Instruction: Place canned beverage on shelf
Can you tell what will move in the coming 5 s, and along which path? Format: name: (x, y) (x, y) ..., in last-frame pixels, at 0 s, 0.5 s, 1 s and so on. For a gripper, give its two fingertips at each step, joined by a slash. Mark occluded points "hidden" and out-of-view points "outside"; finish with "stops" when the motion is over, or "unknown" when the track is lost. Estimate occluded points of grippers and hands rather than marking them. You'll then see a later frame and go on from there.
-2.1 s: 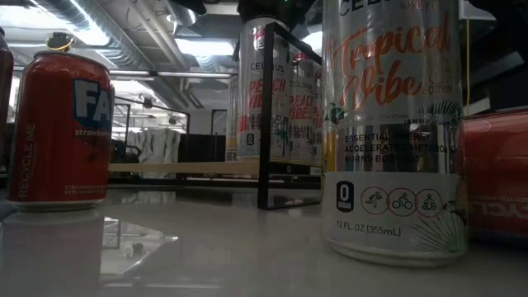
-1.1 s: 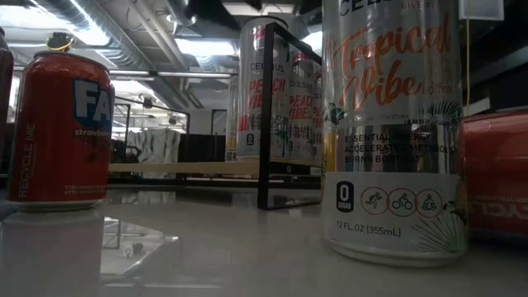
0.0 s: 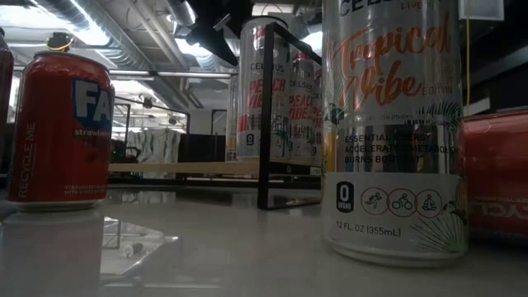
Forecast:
robot's left gripper: (237, 65)/(257, 54) (237, 65)/(257, 54) (239, 61)/(258, 49) (227, 70)/(244, 61) (218, 74)/(233, 68) (223, 92)/(239, 90) (230, 99)/(247, 98) (230, 99)/(246, 97) (237, 86)/(255, 82) (243, 84)/(263, 79) (243, 92)/(263, 88)

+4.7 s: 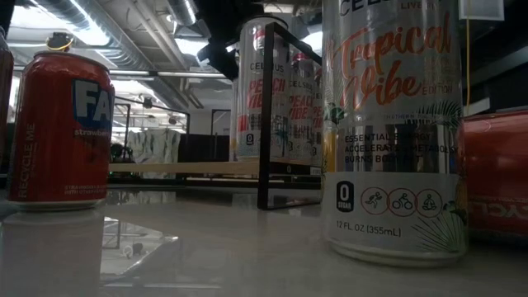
slim white and yellow beverage can: (245, 117) (246, 117) hidden hidden (232, 94) (222, 82) (224, 99) (229, 105) (234, 107) (237, 108) (240, 109)
robot's left gripper: (243, 87)/(263, 83) (245, 92)/(263, 87) (251, 91)/(261, 87) (254, 86)/(257, 81) (246, 57)/(243, 45) (241, 51)/(225, 38) (240, 64)/(218, 53) (247, 72)/(225, 63) (254, 73)/(234, 65) (253, 78)/(239, 71) (254, 79)/(248, 70)

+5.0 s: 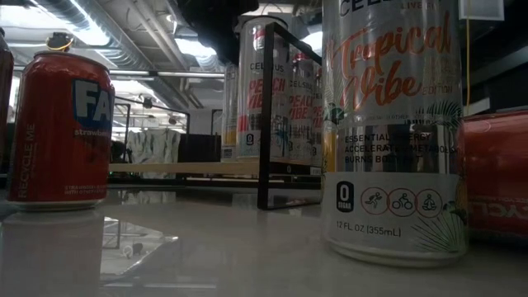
robot's left gripper: (254, 79)/(248, 70) (254, 79)/(248, 70) (254, 79)/(248, 70) (254, 79)/(248, 70) (254, 79)/(248, 70) (255, 80)/(254, 65) (264, 69)/(274, 51) (253, 75)/(279, 53) (220, 64)/(252, 43) (224, 61)/(259, 37) (230, 70)/(267, 49)

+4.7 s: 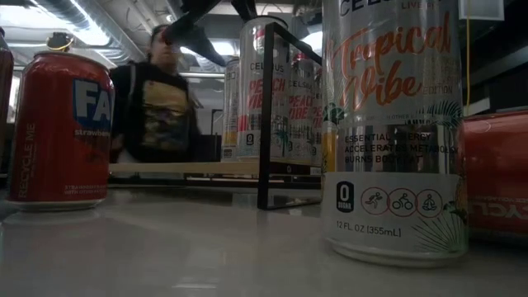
slim white and yellow beverage can: (240, 109) (240, 109) (240, 109) (240, 109) (240, 109) (241, 109) (240, 109) (241, 104) (244, 97) hidden hidden
robot's left gripper: (227, 66)/(262, 43) (233, 72)/(270, 52) (233, 79)/(271, 62) (232, 89)/(271, 77) (232, 90)/(270, 78) (234, 91)/(264, 82) (239, 89)/(262, 83) (242, 82)/(260, 77) (257, 68)/(269, 60) (275, 67)/(278, 55) (279, 83)/(280, 71)

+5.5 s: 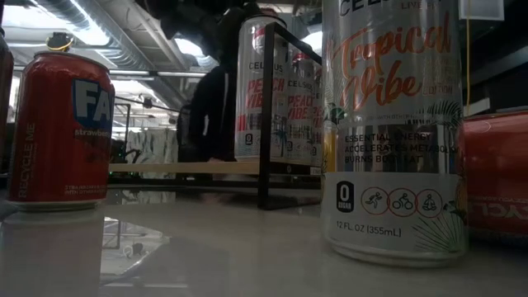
robot's left gripper: (278, 88)/(278, 76) (280, 93)/(281, 82) (281, 93)/(282, 81) (282, 93)/(283, 80) (277, 79)/(278, 62) (255, 40)/(255, 17) (233, 4)/outside outside (231, 1)/outside stops
robot's right gripper: (335, 25)/(337, 44) (335, 25)/(337, 44) (335, 25)/(337, 44) (335, 25)/(337, 44) (335, 25)/(337, 44) (335, 25)/(337, 44) (335, 25)/(337, 44) (340, 15)/(337, 41) outside/(410, 27) outside/(475, 46) outside/(511, 69)

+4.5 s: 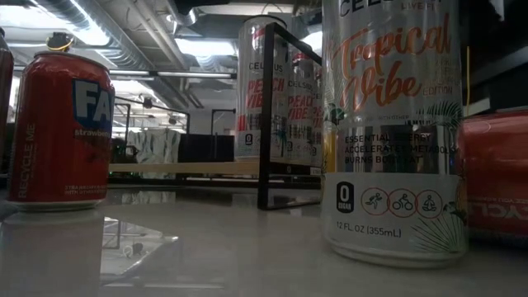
robot's right gripper: outside/(475, 46) outside/(511, 69) outside outside outside outside/(517, 68) outside/(518, 71) outside/(526, 93) outside/(523, 111) outside outside

